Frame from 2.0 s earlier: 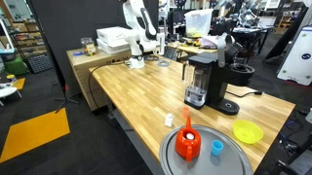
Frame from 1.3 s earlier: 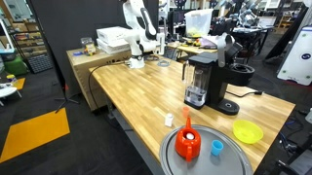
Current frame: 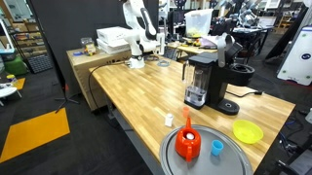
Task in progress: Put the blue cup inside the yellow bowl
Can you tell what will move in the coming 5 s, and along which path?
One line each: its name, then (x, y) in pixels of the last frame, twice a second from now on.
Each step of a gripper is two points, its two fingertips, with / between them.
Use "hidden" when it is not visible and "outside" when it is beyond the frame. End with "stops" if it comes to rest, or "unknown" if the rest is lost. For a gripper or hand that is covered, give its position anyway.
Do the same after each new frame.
gripper: outside outside outside outside outside outside outside (307, 51)/outside (305, 51)/outside (305, 52)/outside (304, 54)/outside

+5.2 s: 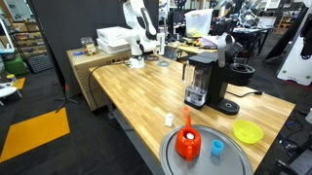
gripper: (304, 55)/outside (304, 55)/outside (302, 56)/outside (296, 70)/outside (272, 91)/(297, 107) (270, 91)/(296, 108) (260, 93)/(279, 109) (248, 112)/(263, 128) (248, 112)/(263, 128) (242, 111)/(254, 128) (233, 127)/(241, 144)

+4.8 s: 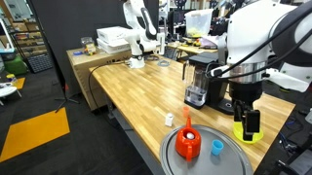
gripper: (237, 120)/(247, 137) (232, 131)/(240, 147) (234, 133)/(244, 148) (227, 134)/(231, 150) (221, 130)/(221, 144) (215, 132)/(213, 146) (216, 134)/(215, 147) (223, 139)/(222, 154) (223, 139)/(222, 153) (223, 141)/(222, 156) (217, 140)/(216, 153)

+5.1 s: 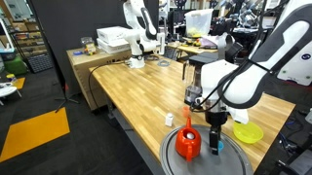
blue cup: (217, 147) (217, 147) (217, 148) (216, 147) (216, 138) (224, 128) (238, 120) (249, 120) (253, 123) (254, 126) (255, 128)
gripper: (217, 140)/(216, 153) (220, 141)/(218, 154) (219, 145)/(218, 154) (219, 146)/(218, 153) (217, 139)/(216, 145) (225, 125)/(224, 130) (240, 117)/(238, 122) (254, 120)/(252, 124) (256, 120)/(254, 124) (258, 123)/(255, 127) (259, 128)/(255, 131)

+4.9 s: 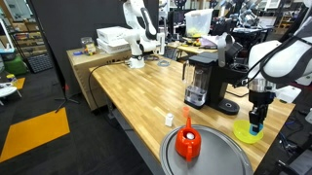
blue cup: (255, 128) (249, 126) (247, 125) (247, 125) (249, 130) (251, 134) stops
gripper: (259, 128)/(256, 131) (253, 126)/(249, 129) (251, 125)/(246, 128) (251, 125)/(247, 128) (254, 124)/(247, 128) (256, 122)/(246, 127) (258, 119)/(248, 124) stops

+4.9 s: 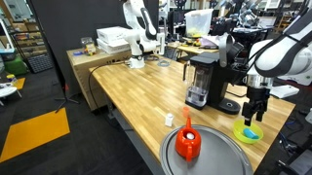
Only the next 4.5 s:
gripper: (258, 121)/(248, 125) (258, 121)/(248, 125) (258, 121)/(248, 125) (258, 121)/(248, 125) (258, 121)/(248, 125) (257, 123)/(247, 127) (252, 125)/(243, 130) (255, 128)/(245, 133) (253, 130)/(243, 135) (251, 131)/(241, 135)

